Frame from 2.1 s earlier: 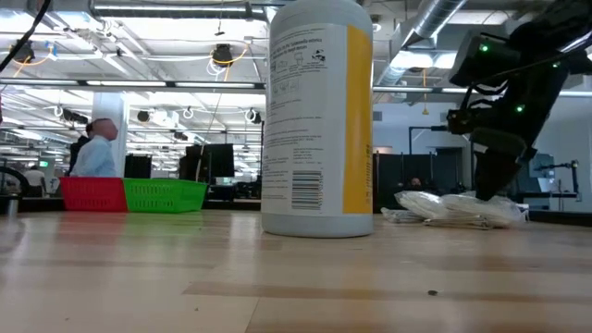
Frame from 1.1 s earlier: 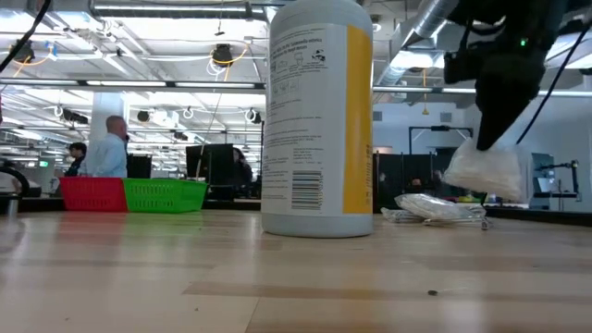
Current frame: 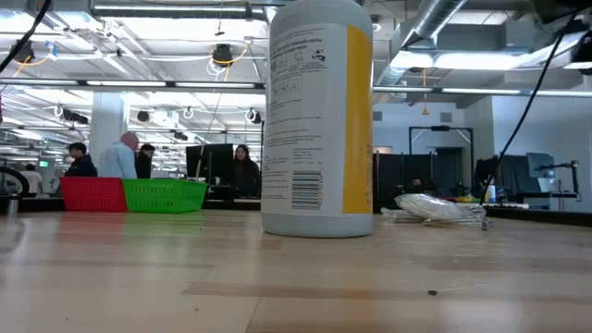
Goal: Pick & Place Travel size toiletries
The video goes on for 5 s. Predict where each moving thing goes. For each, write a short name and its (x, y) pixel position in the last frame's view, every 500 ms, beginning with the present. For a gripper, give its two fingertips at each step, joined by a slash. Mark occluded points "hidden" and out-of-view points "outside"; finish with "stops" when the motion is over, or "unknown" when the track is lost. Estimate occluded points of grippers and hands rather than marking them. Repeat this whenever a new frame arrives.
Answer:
robot's left gripper: outside outside outside outside outside outside outside (46, 30)/outside outside outside outside
robot's right gripper: outside outside outside outside outside outside outside (523, 93)/(517, 95) (475, 85)/(471, 88) (459, 90)/(457, 92) (454, 85)/(451, 87)

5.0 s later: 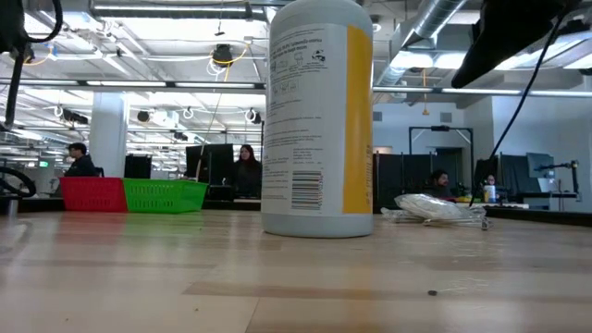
Vanity Pack pouch: hidden hidden hidden hidden hidden (152, 44) (228, 1) (274, 0) (304, 0) (316, 0) (323, 0)
robot's left gripper: outside outside outside outside (10, 47)/(10, 47) outside outside outside outside outside outside
robot's right gripper: (454, 85)/(451, 87) (450, 82)/(448, 85) (450, 82)/(448, 85) (450, 81)/(447, 84) (449, 81)/(446, 84) (445, 77)/(442, 80) (405, 37)/(402, 44) outside outside outside outside

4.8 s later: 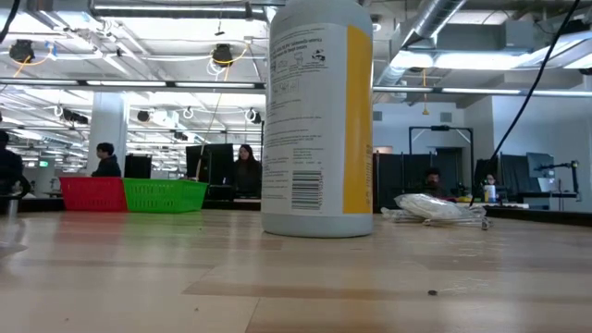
Vanity Pack pouch: (322, 0) (324, 0) (331, 0) (382, 2) (433, 4) hidden hidden hidden hidden hidden hidden
robot's right gripper: outside outside outside outside outside (529, 16)/(529, 16) outside outside outside outside outside

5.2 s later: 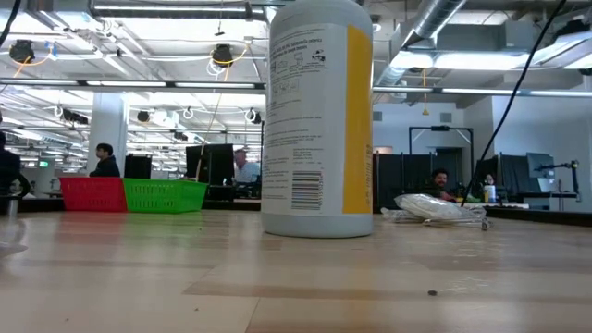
white plastic-wrapped toiletry packet: (432, 207) (432, 207) (432, 207) (432, 207) (432, 207) (432, 207) (432, 207) (431, 206) (429, 204) (427, 203) (459, 179)
robot's right gripper: outside outside (505, 119)/(511, 122) (482, 166)/(488, 167) (470, 181)/(476, 181) (475, 202)/(481, 201) (470, 214)/(476, 213) (465, 224)/(472, 224) (471, 224)/(471, 224) (461, 196)/(461, 196) (474, 152)/(474, 152)

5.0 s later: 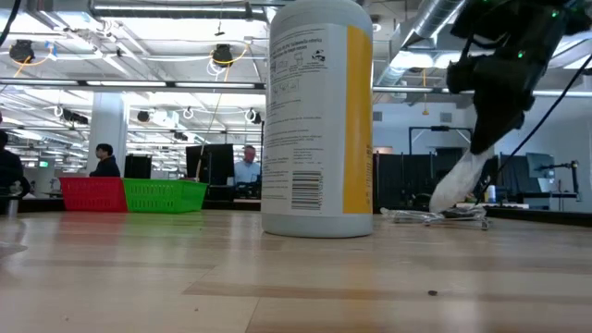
white plastic-wrapped toiletry packet: (459, 179) (493, 160) (561, 138) hidden hidden hidden hidden hidden hidden hidden hidden
robot's right gripper: (474, 152)/(474, 152) (511, 124)/(511, 124) (590, 89)/(590, 89) outside outside outside outside outside outside outside outside

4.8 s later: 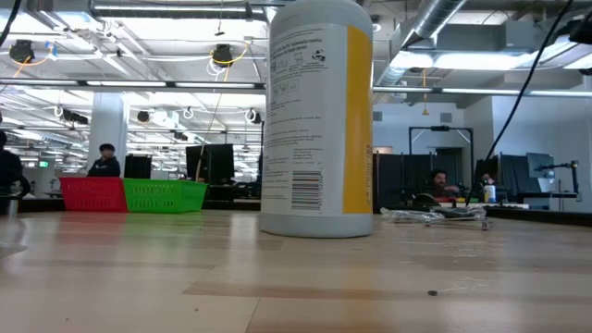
robot's right gripper: outside (581, 49)/(556, 65) (513, 47)/(498, 61) (496, 47)/(484, 61) (491, 43)/(478, 56) (474, 53)/(466, 63) (473, 53)/(464, 63) (472, 53)/(464, 63) stops

